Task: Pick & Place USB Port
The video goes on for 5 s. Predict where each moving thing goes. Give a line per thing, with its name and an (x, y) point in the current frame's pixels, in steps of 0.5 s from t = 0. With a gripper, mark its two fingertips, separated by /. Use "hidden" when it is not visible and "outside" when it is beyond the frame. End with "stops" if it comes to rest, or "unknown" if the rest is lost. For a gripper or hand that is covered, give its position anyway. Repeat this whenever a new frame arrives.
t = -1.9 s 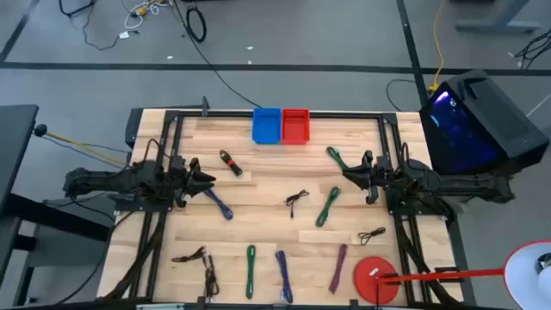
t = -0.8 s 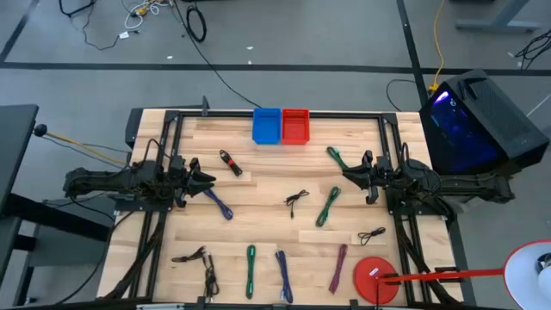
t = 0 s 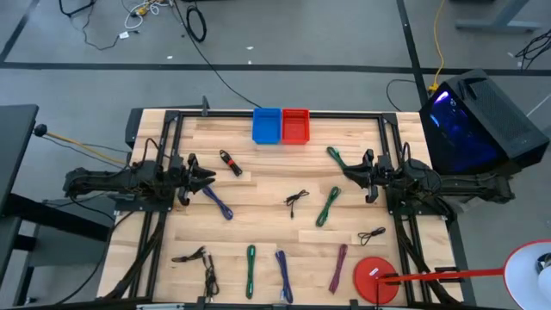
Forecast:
blue bundled cable: (218, 202) (218, 202) (218, 202) (218, 202) (218, 202) (218, 202) (218, 202) (218, 202) (216, 205) hidden (248, 102)
robot's left gripper: (216, 174)/(215, 180) (215, 165)/(215, 170) (225, 166)/(227, 171) (222, 185)/(222, 191) (219, 200)/(218, 207) (222, 201)/(221, 208) (223, 199)/(221, 210) (220, 200)/(218, 211) (219, 206)/(219, 207) (268, 169)/(268, 170) (251, 94)/(251, 95)

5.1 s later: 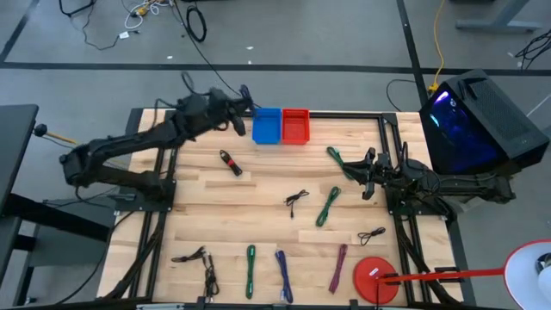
blue bundled cable: (248, 102) (259, 114) (260, 113) (262, 112) (263, 117) (263, 120) stops
robot's left gripper: (251, 99)/(252, 100) (263, 112)/(264, 113) (265, 105)/(266, 105) (264, 109)/(264, 110) (264, 115)/(265, 115) (261, 117)/(266, 119) (265, 125)/(270, 130) (234, 167)/(232, 175) (236, 167)/(231, 175) (236, 161)/(232, 169) (233, 161)/(230, 168)

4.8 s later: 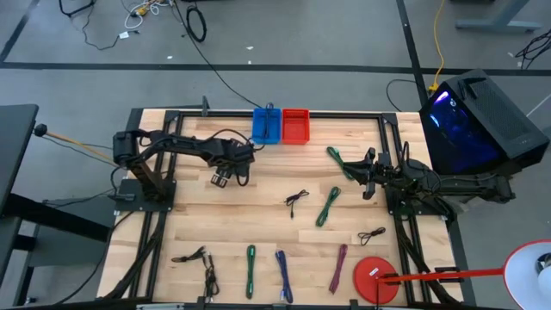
black cable with red strap: hidden hidden hidden (288, 139) (295, 148) (297, 151) (294, 146) (294, 146) (293, 145) (293, 144) (297, 138)
robot's left gripper: (234, 161)/(230, 169) (229, 158)/(229, 161) (260, 165)/(261, 167) (291, 135)/(292, 138) (300, 144)/(299, 148) (302, 155)/(302, 158) (295, 137)/(294, 140) (296, 143)/(296, 146) (297, 144)/(296, 148) (296, 144)/(296, 148) (296, 138)/(296, 150)
robot's right gripper: (343, 167)/(343, 164) (343, 167)/(343, 164) (343, 167)/(343, 164) (345, 161)/(346, 158) (333, 151)/(333, 147) (302, 148)/(303, 143) (301, 148)/(302, 141) (301, 147)/(302, 140) (300, 146)/(301, 138) (292, 142)/(293, 141) (298, 132)/(299, 131)

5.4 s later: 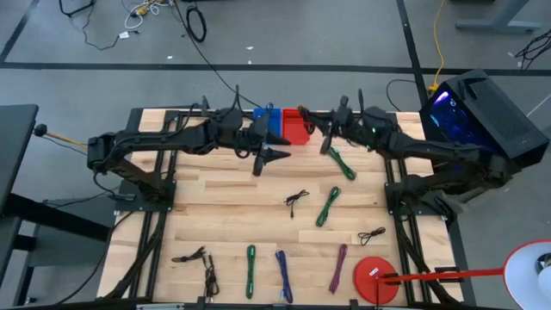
black cable with red strap: (307, 120) (301, 111) (294, 112) (295, 115) (295, 118) stops
green bundled cable: (341, 164) (341, 164) (341, 164) (341, 164) (341, 164) (341, 164) (341, 164) hidden hidden (341, 164) (329, 164)
robot's left gripper: (291, 146)/(290, 156) (291, 152)/(290, 163) (290, 160)/(288, 171) (290, 159)/(289, 170) (290, 160)/(289, 171) (287, 160)/(287, 170) stops
robot's right gripper: (307, 114)/(308, 114) (300, 104)/(300, 103) (292, 107)/(292, 107) (293, 112)/(293, 112) (295, 113)/(298, 110) (288, 127)/(292, 121) (312, 157)/(314, 150) (337, 166)/(340, 159) (343, 176)/(347, 170) (340, 177)/(344, 173) (340, 173)/(341, 173)

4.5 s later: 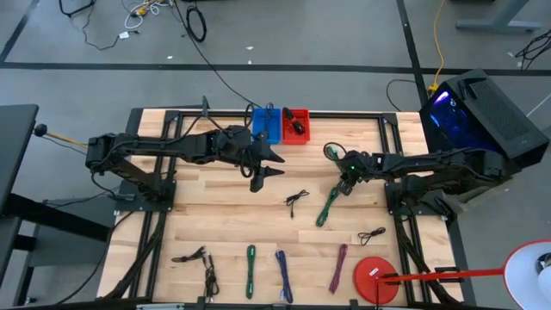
green bundled cable: (341, 164) (329, 164) (320, 145) (308, 136) (294, 139) (288, 139) (268, 126) (259, 113) (259, 110) (264, 115) (268, 118)
robot's left gripper: (285, 162)/(284, 173) (285, 162)/(284, 173) (285, 160)/(285, 171) (295, 137)/(295, 150) (294, 134)/(295, 147) (295, 138)/(295, 140) (288, 130)/(289, 131) (266, 114)/(267, 115) (261, 109)/(262, 109) (269, 118)/(270, 118) (265, 123)/(266, 123)
robot's right gripper: (340, 177)/(344, 173) (340, 173)/(341, 173) (329, 161)/(329, 161) (319, 145)/(319, 145) (299, 150)/(299, 150) (295, 151)/(295, 151) (307, 149)/(308, 144) (314, 162)/(314, 155) (302, 169)/(302, 161) (294, 174)/(295, 167) (294, 175)/(294, 168)

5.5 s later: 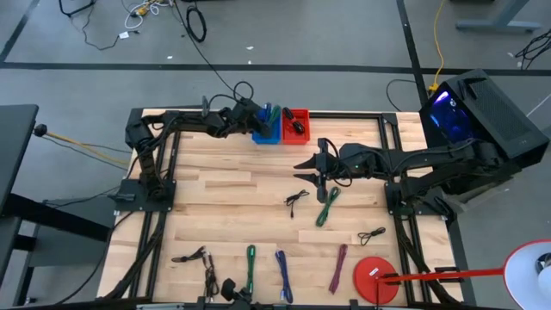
black USB cable: (189, 256) (189, 256) (189, 256) (189, 256) (189, 256) hidden hidden hidden (253, 187) (283, 158) (288, 163)
robot's left gripper: (264, 122)/(268, 124) (278, 138)/(279, 141) (227, 202)/(228, 208) (203, 231)/(205, 239) (185, 252)/(188, 259) (185, 257)/(188, 264) (186, 258)/(186, 259) (200, 238)/(200, 239) (258, 184)/(258, 185) (290, 158)/(290, 158) (294, 161)/(294, 161)
robot's right gripper: (294, 175)/(295, 168) (299, 183)/(300, 176) (298, 182)/(299, 176) (297, 183)/(297, 176) (297, 182)/(297, 176) (297, 185)/(297, 178) (297, 185)/(297, 178) (297, 185)/(297, 178) (292, 179)/(292, 172) (293, 172)/(293, 165) (293, 162)/(294, 155)

